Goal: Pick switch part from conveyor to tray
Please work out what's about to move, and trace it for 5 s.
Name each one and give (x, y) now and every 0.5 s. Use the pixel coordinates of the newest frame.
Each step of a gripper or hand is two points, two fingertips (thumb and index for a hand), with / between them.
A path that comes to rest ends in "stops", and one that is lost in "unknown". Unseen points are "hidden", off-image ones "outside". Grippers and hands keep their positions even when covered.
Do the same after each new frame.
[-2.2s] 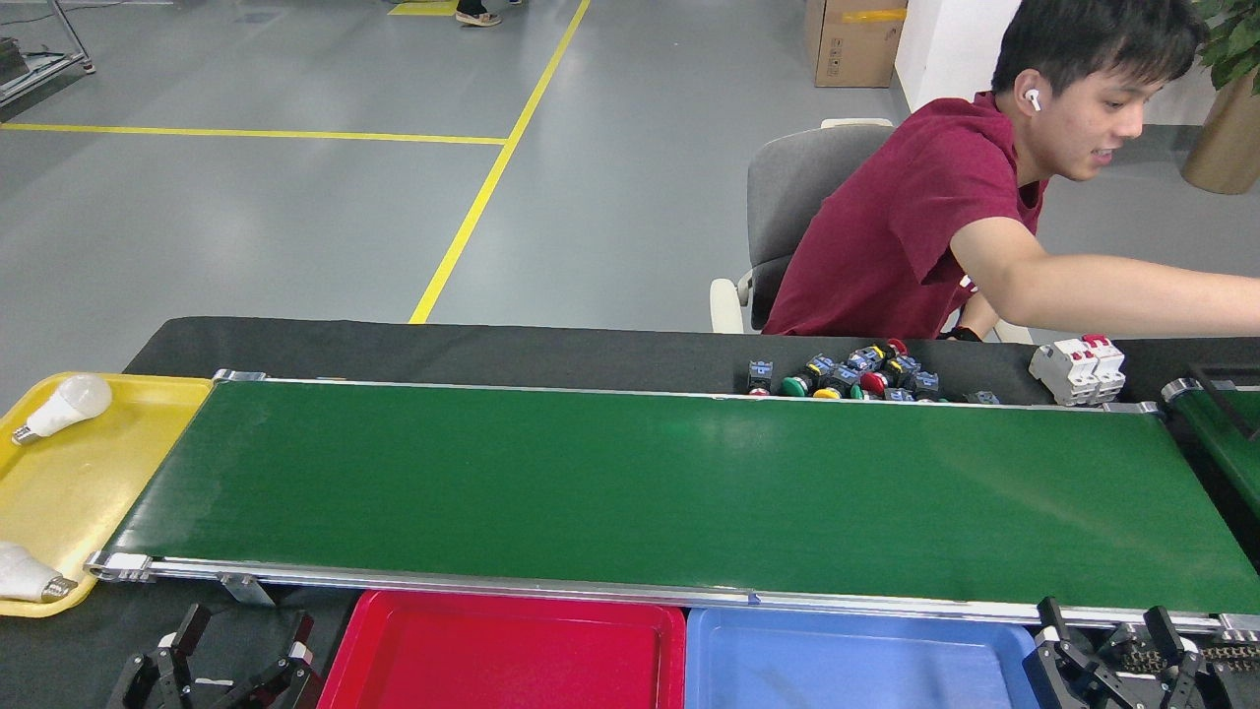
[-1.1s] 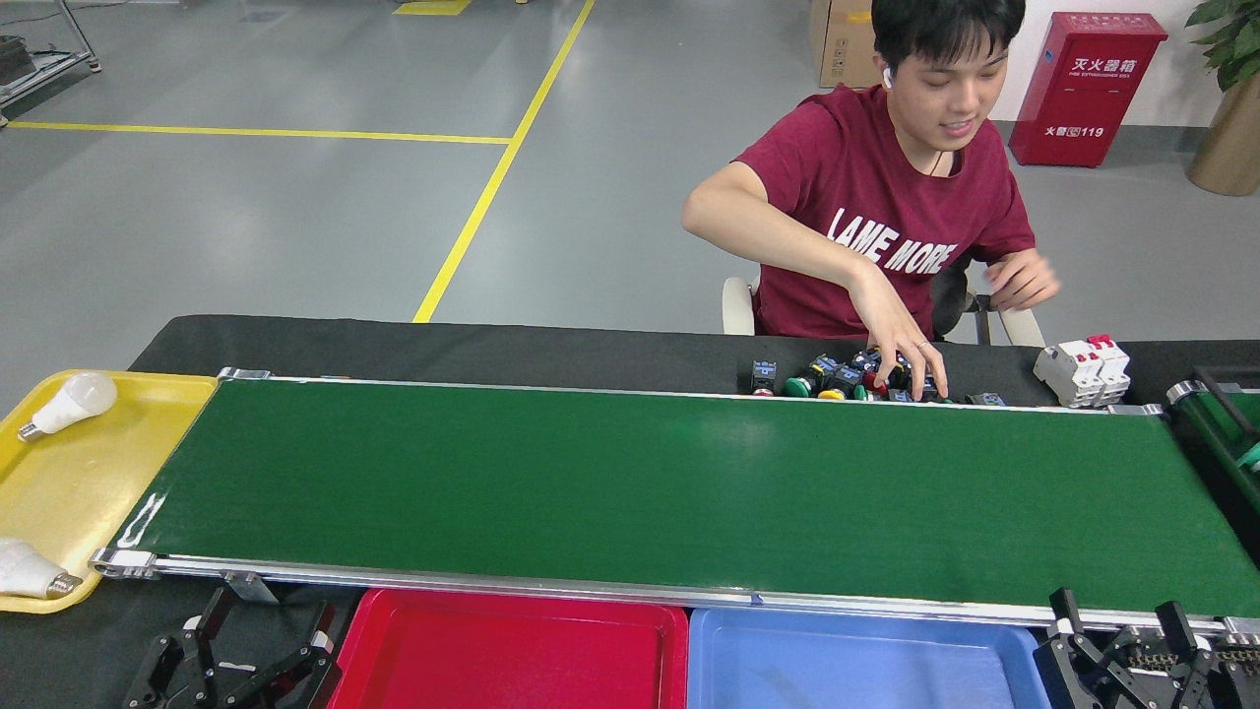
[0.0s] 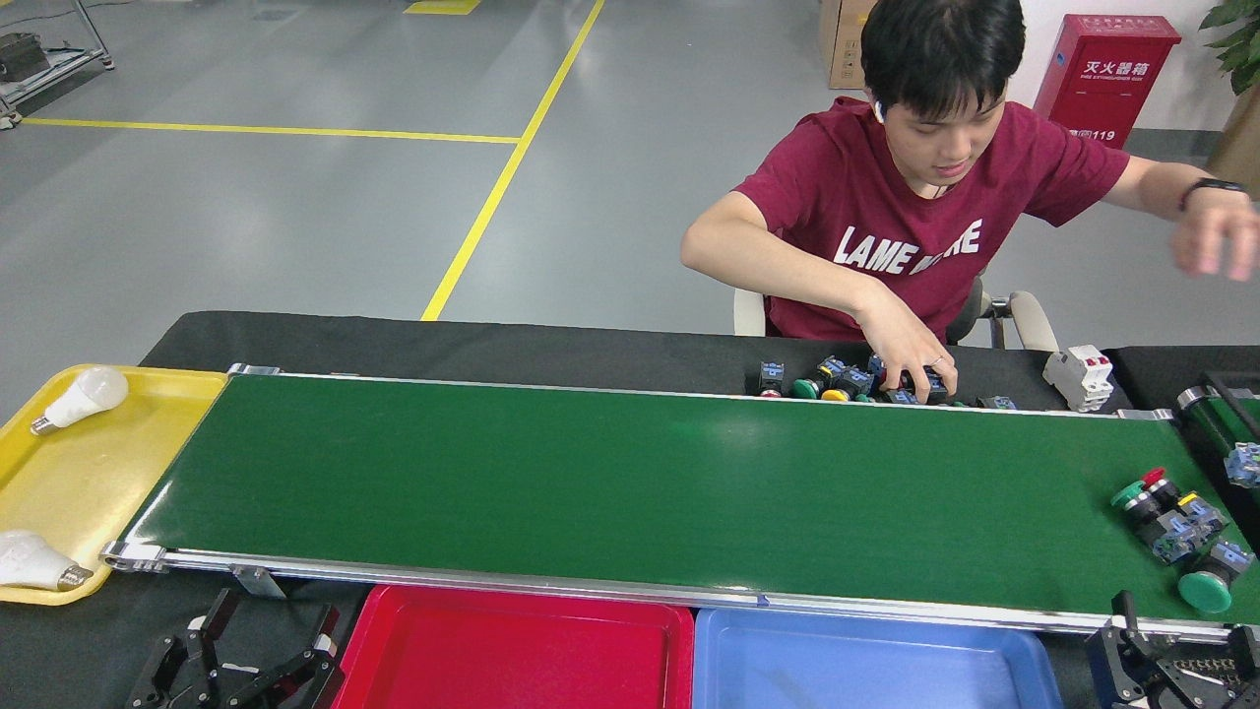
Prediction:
green push-button switch: (1215, 575) (1172, 559) (1126, 528) (1039, 508) (833, 560) (635, 643) (617, 657) (622, 657) (655, 652) stops
green push-button switch: (1154, 522) (1117, 511) (1069, 485) (1005, 462) (967, 461) (924, 459) (870, 452) (838, 451) (843, 456) (819, 454) (772, 451)
red push-button switch: (1185, 504) (1142, 496) (1100, 473) (1047, 453) (1007, 454) (965, 449) (911, 441) (880, 444) (891, 449) (872, 451) (758, 529)
red push-button switch: (1248, 473) (1199, 513) (1170, 510) (1116, 499) (1073, 497) (1028, 494) (971, 485) (939, 486) (941, 489) (910, 484) (806, 556)
white circuit breaker: hidden hidden hidden (1230, 497) (1201, 501) (1159, 502) (1101, 490) (1070, 492) (1080, 513) (1060, 519) (1009, 508)
white circuit breaker: (1079, 378) (1087, 381) (1099, 387) (1097, 386) (1097, 387) (1098, 387) (1082, 381) (1091, 384) (1154, 412) (1187, 429) hidden
red push-button switch: (896, 372) (925, 315) hidden hidden hidden hidden (1204, 475) (1184, 485) (1204, 516) (1187, 525) (1133, 512)
red push-button switch: (902, 382) (945, 319) hidden hidden hidden hidden (1204, 511) (1177, 516) (1191, 546) (1172, 556) (1117, 541)
yellow push-button switch: (933, 388) (971, 335) hidden hidden hidden (1236, 566) (1193, 555) (1161, 559) (1171, 588) (1147, 596) (1091, 582)
green push-button switch: (817, 378) (825, 380) (835, 382) (834, 382) (843, 385) (862, 386) (862, 384) hidden hidden hidden hidden
yellow push-button switch: (847, 386) (854, 388) (864, 390) (862, 390) (866, 392) (879, 394) (878, 392) hidden hidden hidden hidden
green push-button switch: (888, 398) (896, 399) (905, 403) (904, 402) (906, 402) (917, 401) (921, 394) hidden hidden hidden hidden
red push-button switch: (770, 380) (777, 381) (787, 383) (786, 383) (787, 383) (786, 383) (774, 381) (781, 382) (827, 391) (848, 395) (835, 392)
green push-button switch: (988, 404) (997, 406) (1008, 410) (1006, 410) (1007, 410) (1007, 410) (992, 405) (1000, 409) (1056, 431) (1080, 442) (1066, 435)
hand on the left: (888, 388)/(921, 402) (916, 335)/(949, 341) outside outside (824, 366)/(844, 386) (844, 387)/(865, 400) (835, 370)/(853, 388) outside outside (1148, 410)/(1162, 431) outside
hand on the right: (1183, 262)/(1207, 272) (925, 295)/(933, 319) outside outside outside outside outside outside outside outside outside
robot's left gripper: (236, 593)/(329, 607) (240, 593)/(332, 608) (281, 577)/(369, 597) (279, 578)/(367, 597) (280, 574)/(368, 593) (278, 574)/(366, 594) (258, 594)/(348, 611) (267, 577)/(356, 595) (320, 528)/(404, 552) (341, 517)/(422, 542) (326, 531)/(408, 556)
robot's right gripper: (1234, 629)/(1126, 598) (1219, 575)/(1122, 539) (1127, 510)/(1114, 506) (1070, 495)/(1062, 494) (769, 549)/(731, 580) (786, 513)/(724, 555) (1134, 610)/(1035, 596) (1096, 597)/(1000, 586) (964, 504)/(884, 495) (890, 462)/(889, 462) (783, 557)/(764, 567)

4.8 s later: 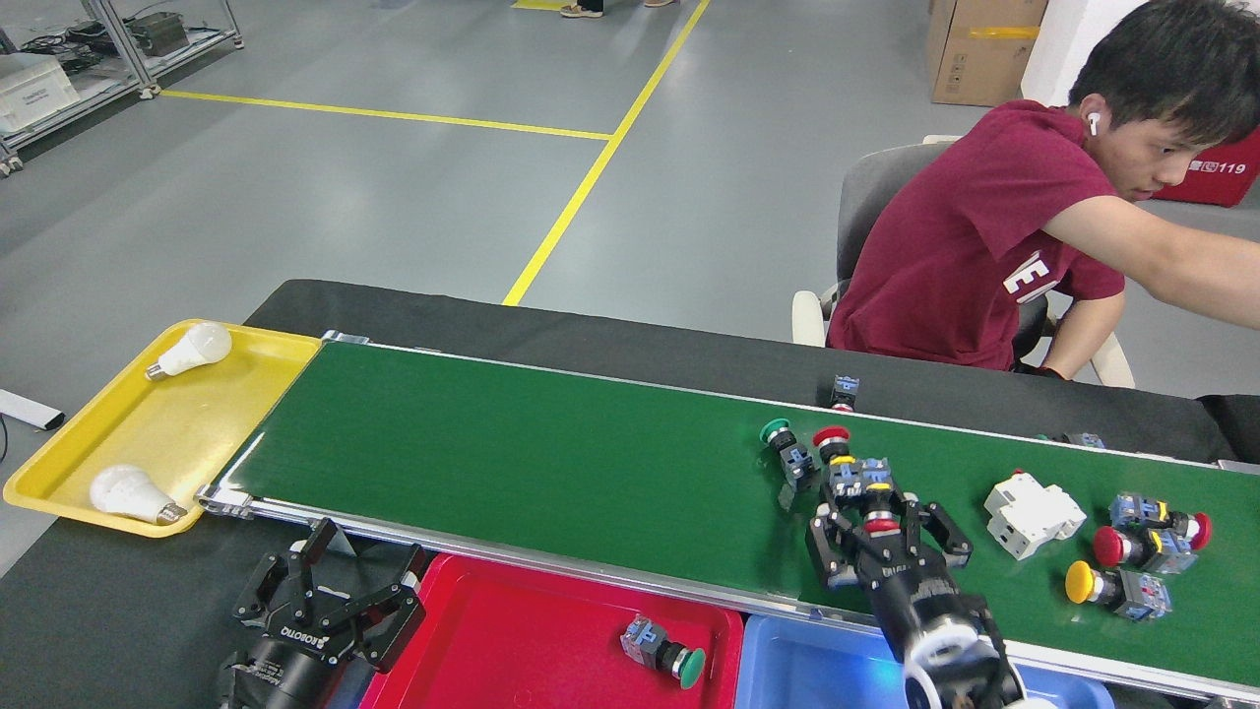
green push-button switch: (664, 652) (643, 651) (600, 641) (584, 645) (590, 639) (598, 636) (600, 636) (602, 636) (617, 650) (610, 651) (575, 647)
green push-button switch: (790, 453) (742, 448) (684, 441) (615, 438) (594, 433) (569, 426) (587, 416) (547, 616) (546, 657) (546, 657) (527, 660)
red push-button switch: (841, 463) (631, 623) (486, 705) hidden hidden (492, 705) (487, 705) hidden (487, 707) (490, 707) hidden
red push-button switch: (878, 496) (713, 628) (667, 642) (642, 641) (655, 637) (665, 634) (667, 634) (669, 636) (667, 644) (668, 664) (649, 663)
white circuit breaker: (1034, 514) (969, 498) (907, 486) (831, 471) (807, 472) (778, 469) (741, 465) (710, 463) (661, 459) (624, 457) (564, 456)
white circuit breaker: hidden hidden hidden hidden (1239, 486) (1190, 521) (1152, 520) (1119, 524) (1064, 514) (1023, 509) (950, 490)
red push-button switch: (1160, 520) (1091, 499) (1024, 483) (944, 464) (931, 460) (929, 439) (911, 415) (885, 414) (837, 409) (801, 406) (739, 400)
red push-button switch: (1144, 549) (1075, 529) (1009, 513) (929, 493) (911, 484) (904, 453) (898, 431) (873, 429) (823, 427) (787, 424) (725, 419)
yellow push-button switch: (1116, 589) (1049, 571) (982, 556) (903, 534) (885, 517) (884, 469) (899, 458) (871, 465) (756, 613) (644, 638) (609, 669)
green push-button switch: hidden (1247, 517) (1201, 499) (1113, 470) (1090, 476) (1062, 479) (1026, 477) (995, 475) (943, 469) (905, 466) (839, 454)
yellow push-button switch: hidden (1240, 567) (1181, 540) (1091, 509) (1067, 516) (1040, 520) (1030, 525) (1005, 524) (952, 516) (911, 512) (844, 499)
green push-button switch: hidden hidden (1234, 564) (1148, 533) (1123, 541) (1091, 544) (1074, 545) (1050, 547) (997, 540) (953, 536) (885, 522)
red push-button switch: (843, 394) (824, 389) (805, 385) (855, 361) (1206, 348) (1244, 509) (1200, 512) (1170, 516) (1114, 506) (1073, 503) (1001, 484)
green push-button switch: (1075, 439) (1043, 425) (960, 400) (856, 352) (1146, 289) hidden hidden hidden (1238, 528) (1187, 541) (1111, 516)
hand on the left: outside outside (945, 395)/(956, 408) (824, 352)/(838, 370) (1126, 291)/(1165, 301) outside (754, 343)/(780, 351) outside outside outside outside
robot's left gripper: (336, 523)/(417, 548) (324, 533)/(406, 558) (370, 517)/(452, 547) (578, 476)/(655, 510) (573, 437)/(644, 463) (569, 421)/(587, 425) (587, 422)/(594, 424) (501, 586)/(551, 660) (363, 557)/(439, 577) (429, 496)/(502, 531) (471, 469)/(533, 510)
robot's right gripper: (846, 492)/(844, 492) (712, 601)/(652, 668) (934, 489)/(858, 523) (1072, 619)/(977, 614) (936, 543)/(856, 542) (936, 482)/(885, 478) (923, 462)/(922, 462) (896, 466)/(894, 466) (800, 588)/(769, 626) (788, 545)/(731, 599) (1038, 515)/(959, 525)

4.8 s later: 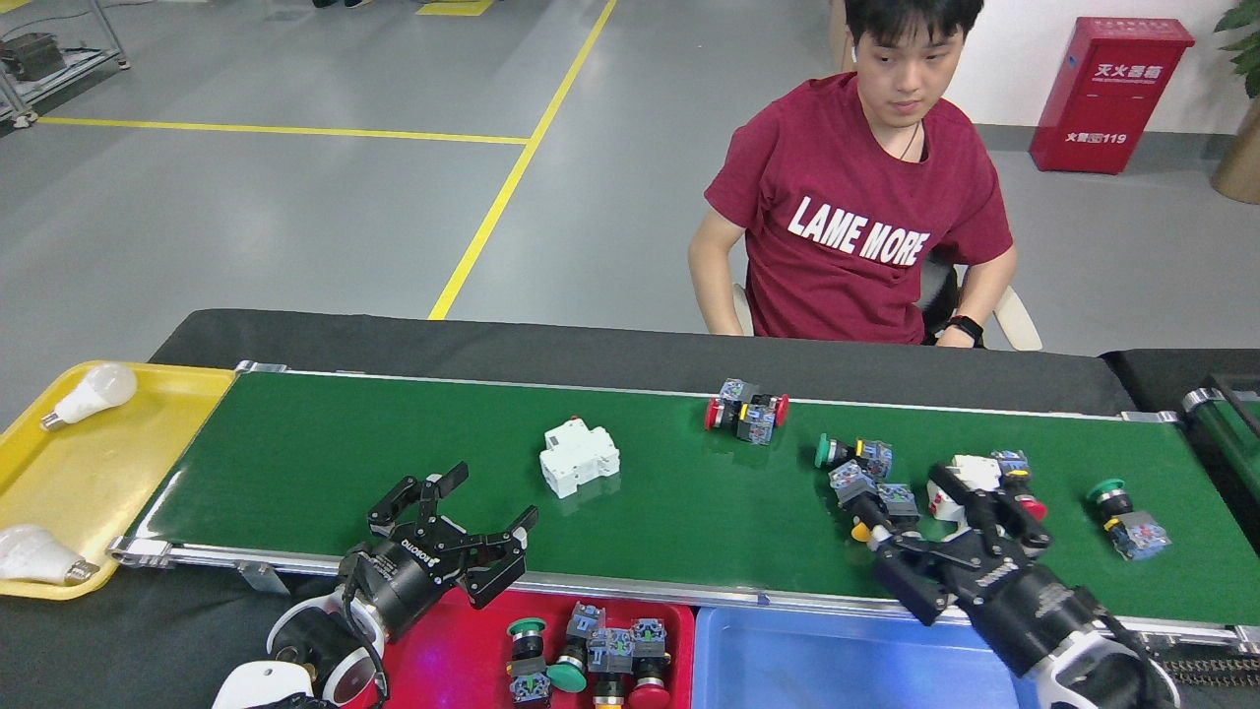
green push-button switch: (528, 660) (526, 660) (534, 657) (549, 652) (546, 653) (537, 655) (520, 661) (514, 664) (537, 658) (553, 650) (532, 653)
red push-button switch: (650, 664) (647, 662) (654, 661) (669, 660) (666, 660) (665, 661) (655, 663) (650, 664) (672, 664) (686, 661) (665, 659)
white circuit breaker: (579, 457) (540, 453) (521, 441) (539, 424) (545, 442) (551, 476) (696, 596) (799, 683) (824, 700) (836, 702) (813, 697)
white circuit breaker: (965, 490) (925, 488) (889, 481) (859, 467) (816, 462) (773, 460) (718, 457) (670, 454) (663, 451) (648, 444) (584, 441)
red push-button switch: (754, 402) (715, 398) (689, 395) (675, 393) (636, 390) (597, 387) (544, 387) (501, 387) (502, 378) (495, 370) (435, 374)
red push-button switch: (740, 420) (700, 417) (672, 414) (657, 411) (618, 407) (579, 405) (525, 406) (480, 407) (479, 397) (472, 385) (411, 389)
yellow push-button switch: (610, 670) (608, 668) (614, 666) (628, 664) (622, 665) (616, 667) (605, 670) (600, 672) (621, 670) (636, 667) (616, 667)
green push-button switch: (854, 455) (813, 453) (783, 447) (764, 440) (722, 438) (681, 436) (627, 435) (581, 434) (576, 428) (562, 419) (502, 418)
yellow push-button switch: (860, 500) (817, 497) (767, 481) (719, 458) (677, 455) (634, 451) (579, 450) (533, 449) (527, 439) (514, 430) (452, 430)
green push-button switch: (902, 524) (858, 518) (820, 509) (794, 497) (750, 578) (640, 634) (567, 633) (563, 636) (587, 633) (601, 627) (580, 627)
red push-button switch: (1018, 484) (974, 482) (941, 483) (918, 488) (873, 482) (828, 476) (771, 471) (724, 468) (714, 467) (695, 462) (631, 458)
green push-button switch: (1128, 518) (1082, 513) (1048, 516) (1025, 524) (978, 516) (931, 511) (872, 503) (822, 498) (810, 503) (782, 492) (726, 509)
robot's left gripper: (467, 470)/(531, 510) (480, 448)/(543, 480) (492, 433)/(532, 447) (520, 429)/(528, 432) (515, 433)/(521, 437) (533, 492)/(539, 498) (634, 602)/(640, 610) (738, 656)/outside (407, 538)/(487, 564) (451, 435)/(523, 460) (448, 428)/(517, 444)
robot's right gripper: (924, 475)/(857, 508) (1131, 614)/(1034, 604) (880, 522)/(803, 535) (786, 485)/(785, 486) (752, 588)/(748, 591) (703, 589)/(647, 657) (1003, 544)/(927, 571) (1144, 606)/(1045, 599) (1033, 561)/(945, 565) (804, 473)/(741, 484) (726, 478)/(724, 479)

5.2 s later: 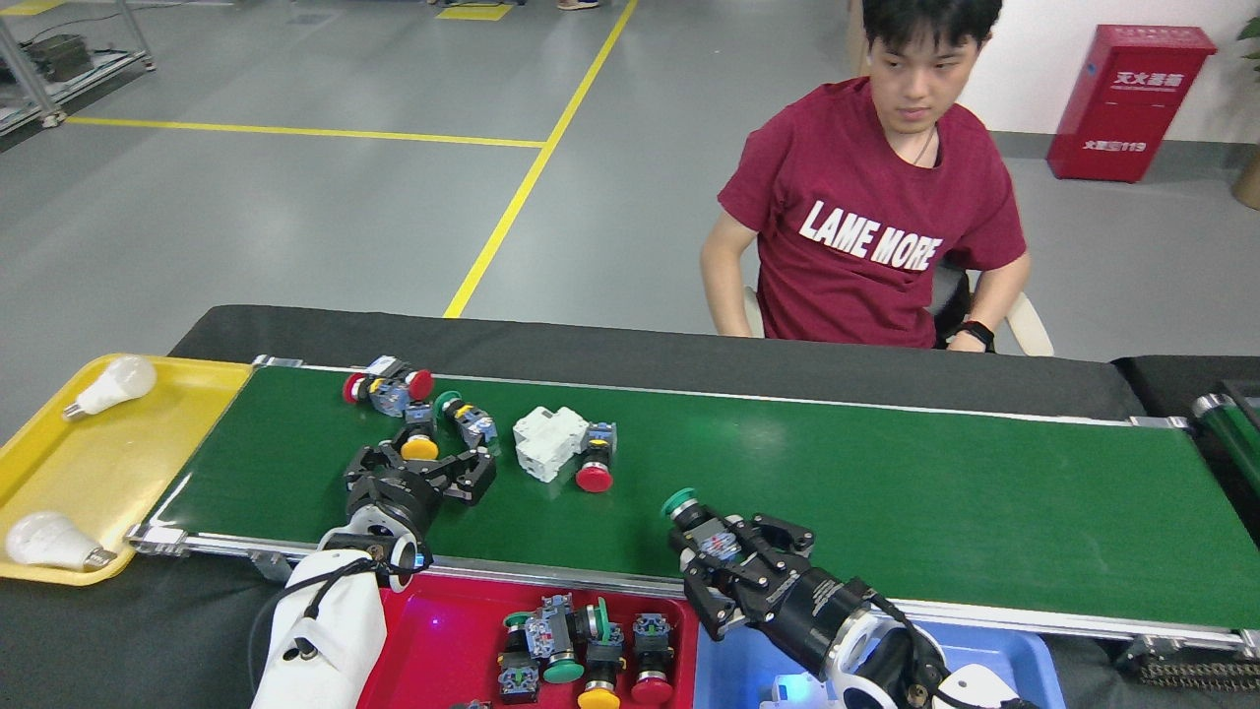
white circuit breaker: (549, 441) (498, 443) (505, 455) (464, 457) (426, 455) (382, 455) (343, 452) (353, 457) (481, 517) (678, 620) (775, 692)
red push-button switch: (400, 378) (350, 380) (329, 376) (291, 376) (261, 375) (238, 385) (206, 396) (179, 415) stops
red push-button switch: (376, 394) (326, 398) (303, 392) (264, 394) (230, 391) (187, 407) (168, 405) (147, 409) stops
green push-button switch: (469, 420) (437, 394) (417, 390) (380, 392) (345, 388) (303, 390) (267, 390) (239, 388) (216, 388) (203, 393) (200, 397)
yellow push-button switch: (417, 431) (407, 426) (456, 504) (500, 628) (439, 644) stops
red push-button switch: (596, 457) (547, 455) (545, 461) (506, 463) (467, 461) (424, 457) (393, 443) (378, 422) (379, 415) (360, 410) (325, 408)
green push-button switch: (701, 528) (634, 670) hidden hidden hidden hidden hidden hidden hidden hidden hidden
robot's left gripper: (414, 431)/(476, 437) (408, 424)/(416, 424) (468, 508)/(475, 514) (457, 593)/(515, 659) (307, 563)/(387, 591) (315, 477)/(394, 490) (292, 467)/(370, 472) (316, 448)/(329, 448) (404, 485)/(413, 489) (716, 651)/(726, 669) (704, 664)/outside
robot's right gripper: (690, 523)/(681, 530) (629, 575)/(587, 654) (965, 529)/(893, 540) (1140, 620)/(1038, 613) (1144, 635)/(1042, 626) (1147, 635)/(1044, 626) (1145, 635)/(1042, 626) stops

